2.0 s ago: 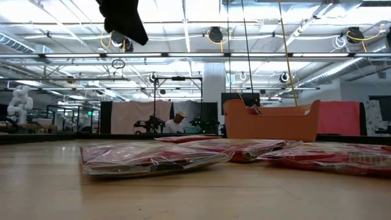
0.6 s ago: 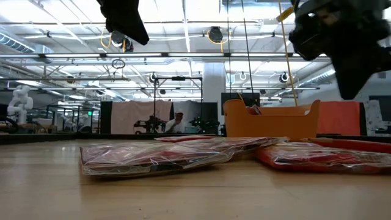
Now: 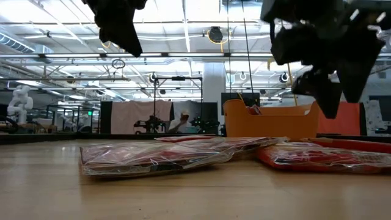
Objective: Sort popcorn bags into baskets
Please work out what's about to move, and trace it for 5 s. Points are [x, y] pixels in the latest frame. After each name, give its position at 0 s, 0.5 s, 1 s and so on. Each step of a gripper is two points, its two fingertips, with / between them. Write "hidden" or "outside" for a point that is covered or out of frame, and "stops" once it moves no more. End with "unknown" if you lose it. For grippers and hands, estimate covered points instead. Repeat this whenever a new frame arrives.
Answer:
red popcorn bag: [353, 146] [354, 139] [354, 133] [285, 76] [234, 30] [223, 13] [217, 21] [196, 54] [184, 74] [194, 56] [199, 53]
robot's left gripper: [140, 57]/[142, 54] [140, 57]/[142, 54] [143, 57]/[145, 55] [167, 39]/[170, 34] [186, 14]/outside [203, 31]/[209, 17] [216, 29]/[217, 26] [189, 63]/[190, 60] [185, 62]/[186, 60] [195, 40]/[195, 37] [197, 37]/[197, 34]
robot's right gripper: [348, 101]/[330, 117] [350, 132]/[332, 145] [348, 135]/[347, 136] [274, 28]/[274, 28] outside outside outside outside/[251, 7] [214, 31]/[217, 45] [212, 37]/[211, 52] [203, 43]/[203, 46]

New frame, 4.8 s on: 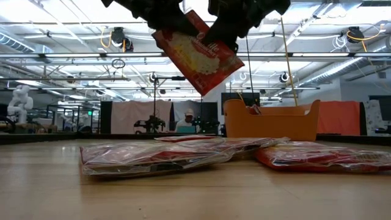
red popcorn bag: [198, 53] [200, 53] [228, 49] [244, 62] [260, 76] [271, 94] [275, 108] [272, 112] [269, 116] [268, 120] [267, 120]
robot's left gripper: [197, 37]/[197, 34] [196, 39]/[199, 29] [167, 37]/[175, 29] [150, 54]/[159, 48] [152, 58]/[162, 53] stops
robot's right gripper: [203, 42]/[203, 51] [207, 43]/[207, 46] [229, 40]/[230, 42] [257, 51]/[259, 52] [270, 68]/[271, 69] [273, 88]/[274, 88] [277, 104]/[278, 104] [271, 110]/[273, 110] [267, 115]/[272, 116] [251, 106]/[262, 111] [256, 96]/[266, 101]

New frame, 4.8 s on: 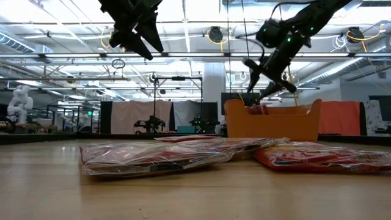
red popcorn bag: [231, 147] [231, 147] [231, 147] [231, 147] [231, 147] [231, 147] [231, 147] [231, 147] [231, 147] [226, 148] [212, 150]
red popcorn bag: [155, 159] [155, 159] [155, 159] [155, 159] [155, 159] [155, 159] [155, 159] [155, 159] [155, 159] [147, 160] [126, 161]
robot's left gripper: [153, 59]/[163, 52] [153, 59]/[163, 52] [153, 59]/[163, 52] [155, 66]/[165, 59] [156, 65]/[166, 58] [156, 65]/[166, 58] [150, 77]/[160, 70] [138, 79]/[146, 71] [131, 72]/[137, 60] [127, 71]/[132, 58] [128, 73]/[136, 58]
robot's right gripper: [248, 94]/[258, 100] [262, 103]/[270, 106] [272, 114]/[272, 115] [262, 120]/[262, 120] [258, 112]/[258, 112] [255, 78]/[255, 78] [261, 49]/[261, 49] [277, 43]/[277, 43] [269, 78]/[275, 83] [265, 114]/[278, 124] [243, 138]/[266, 156]

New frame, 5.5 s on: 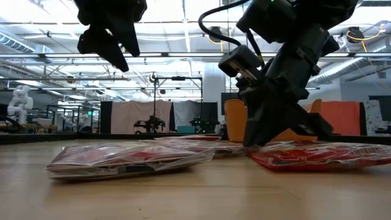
red popcorn bag: [200, 149] [186, 148] [177, 147] [177, 147] [177, 147] [179, 147] [186, 146] [193, 135] [193, 118] [198, 111] [199, 145]
red popcorn bag: [128, 161] [106, 162] [93, 163] stops
robot's left gripper: [128, 72]/[138, 57] [134, 71]/[141, 60] [137, 80]/[139, 76] [133, 87]/[137, 82] [136, 116]/[123, 123] [138, 136]/[124, 148] [143, 149]/[138, 153] [148, 126]/[148, 126] [149, 84]/[149, 84] [162, 74]/[162, 74] [160, 83]/[161, 83]
robot's right gripper: [247, 148]/[251, 151] [219, 128]/[219, 129] [195, 103]/[195, 103] [205, 79]/[205, 79] [209, 76]/[215, 82] [220, 69]/[228, 77] [223, 66]/[231, 74] [212, 52]/[219, 61] [211, 14]/[216, 26] [216, 30]/[219, 45] [211, 62]/[216, 76]

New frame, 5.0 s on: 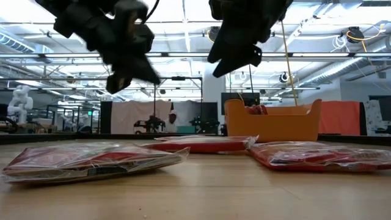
red popcorn bag: [199, 145] [198, 145] [199, 143] [202, 138] [201, 106] [199, 57] [197, 7] [197, 12] stops
robot's left gripper: [160, 83]/[161, 83] [142, 126]/[139, 124] [154, 140]/[152, 140] [157, 149]/[155, 150] [151, 106]/[149, 102] [151, 9]/outside [168, 11]/[171, 20] [169, 3]/[173, 10] [170, 2]/[170, 11] [170, 16]/[169, 20] [170, 16]/[170, 17]
robot's right gripper: [211, 62]/[216, 76] [247, 104]/[259, 116] [242, 130]/[262, 148] [231, 124]/[243, 136] [216, 100]/[217, 101] [212, 44]/[212, 44] [222, 5]/[222, 5] [223, 9]/[223, 9] [222, 12]/[222, 12] [222, 8]/[222, 8] [225, 8]/[225, 17]

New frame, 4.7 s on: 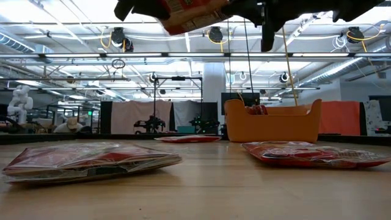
red popcorn bag: [194, 13] [195, 13] [198, 5] [217, 1] [233, 12] [218, 37] [217, 38] [218, 37] [217, 40] [213, 46] [212, 48]
robot's left gripper: [170, 16]/[170, 17] [170, 16]/[170, 17] outside outside [213, 8]/[215, 7] [202, 29]/[204, 28] [201, 31]/[203, 30] [202, 30]/[204, 29] [202, 30]/[203, 30] [198, 40]/[199, 40] [196, 43]/[197, 43]
robot's right gripper: [222, 10]/[222, 10] [232, 2]/[231, 16] outside outside outside outside [221, 9]/[218, 11] [224, 27]/[220, 27] [229, 9]/[233, 15] outside [219, 23]/[219, 37]

